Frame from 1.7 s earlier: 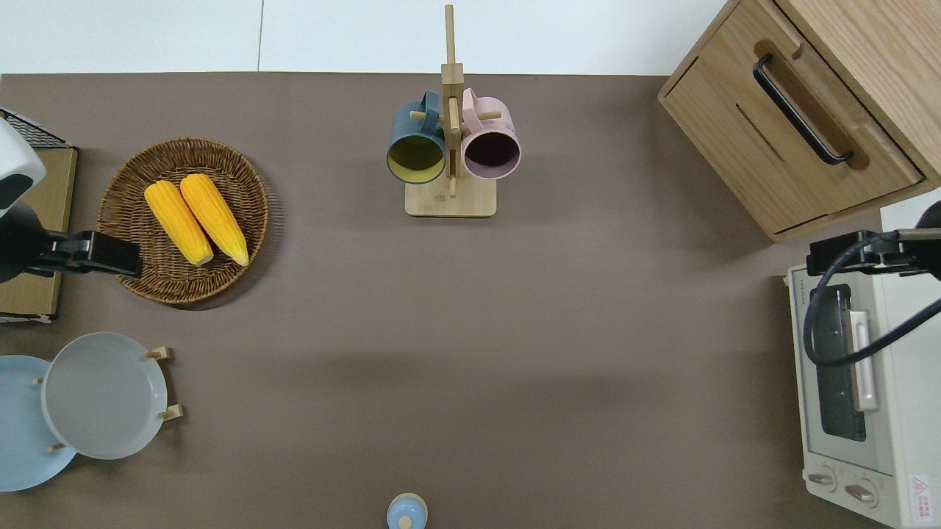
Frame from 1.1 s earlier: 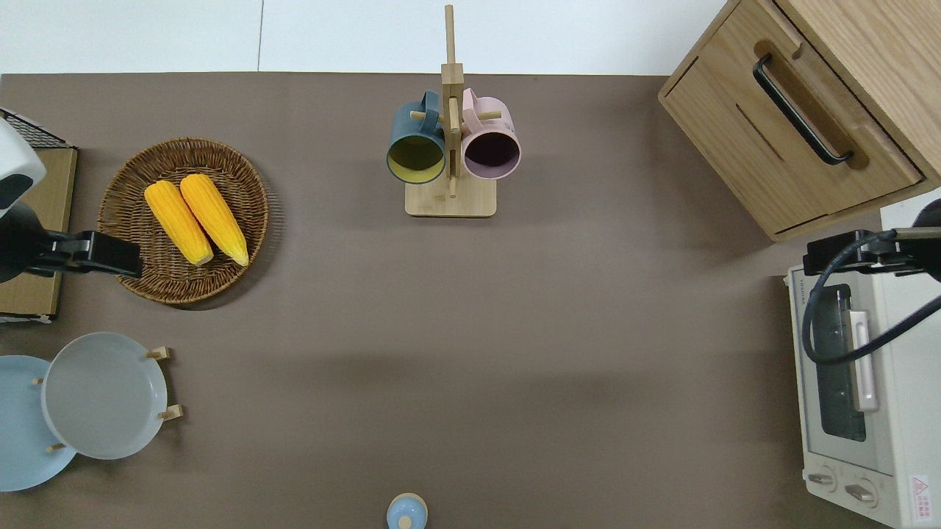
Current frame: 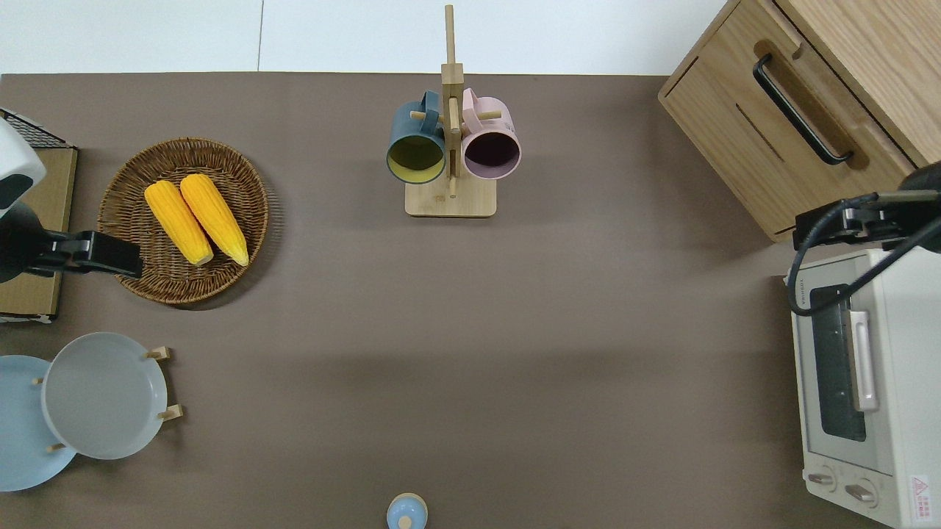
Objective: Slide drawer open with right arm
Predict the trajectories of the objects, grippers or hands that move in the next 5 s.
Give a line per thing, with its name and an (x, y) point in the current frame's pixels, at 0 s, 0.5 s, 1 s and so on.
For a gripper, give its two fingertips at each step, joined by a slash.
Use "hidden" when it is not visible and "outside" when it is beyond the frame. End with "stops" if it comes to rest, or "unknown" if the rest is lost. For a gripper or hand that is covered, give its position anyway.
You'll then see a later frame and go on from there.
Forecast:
right gripper: (797, 222)/(794, 241) (787, 204)/(786, 224) (752, 208)/(754, 223) (725, 206)/(733, 218) (834, 145)/(832, 161) (829, 122)/(825, 137) (806, 106)/(800, 118) (794, 87)/(785, 99) (814, 74)/(802, 89) (813, 79)/(801, 93) (807, 86)/(798, 98)

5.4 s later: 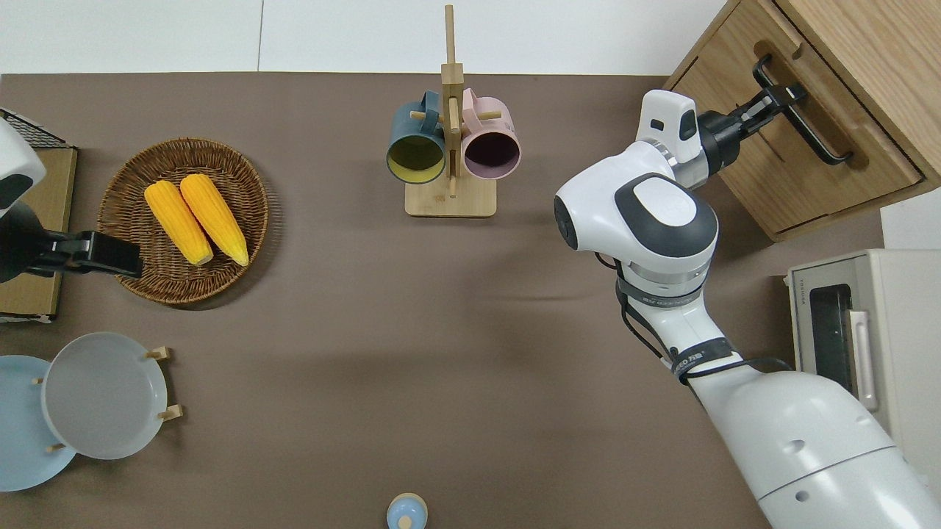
wooden drawer with black handle: (888, 59) (877, 67) (835, 96) (790, 127) (761, 146) (745, 157) (742, 160) stops
small green packet: hidden (838, 107) (796, 136) (750, 168) (721, 188) (705, 199) (703, 204) stops
right gripper: (801, 90)/(795, 100) (792, 98)/(786, 108) (746, 128)/(739, 138) (698, 159)/(690, 169) (666, 179)/(659, 189) (648, 190)/(642, 199) (637, 189)/(631, 199) (627, 187)/(621, 197) (618, 184)/(612, 195) (608, 190)/(603, 200) (627, 201)/(623, 211)

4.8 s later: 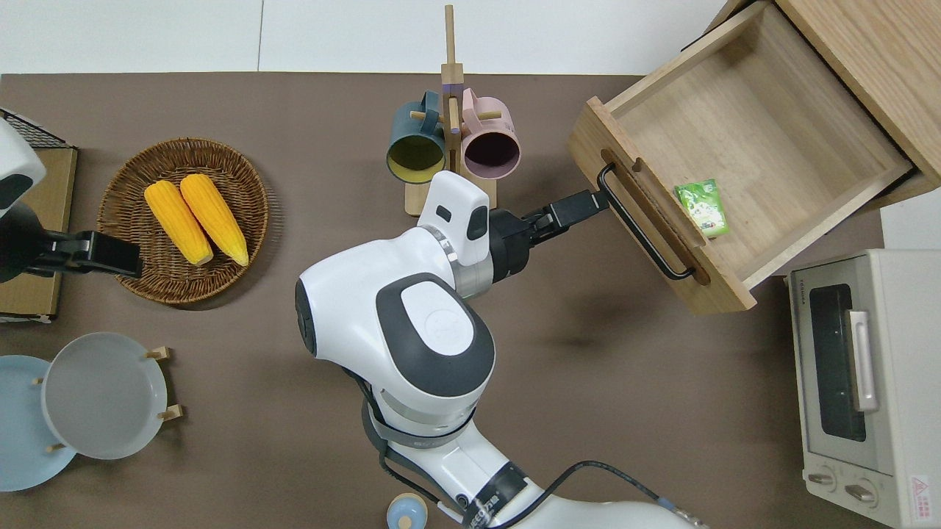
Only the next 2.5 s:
right gripper: (604, 197)/(600, 206) (660, 206)/(658, 219) (717, 216)/(715, 232) (766, 223)/(766, 243) (788, 223)/(786, 243) (810, 223)/(806, 244)

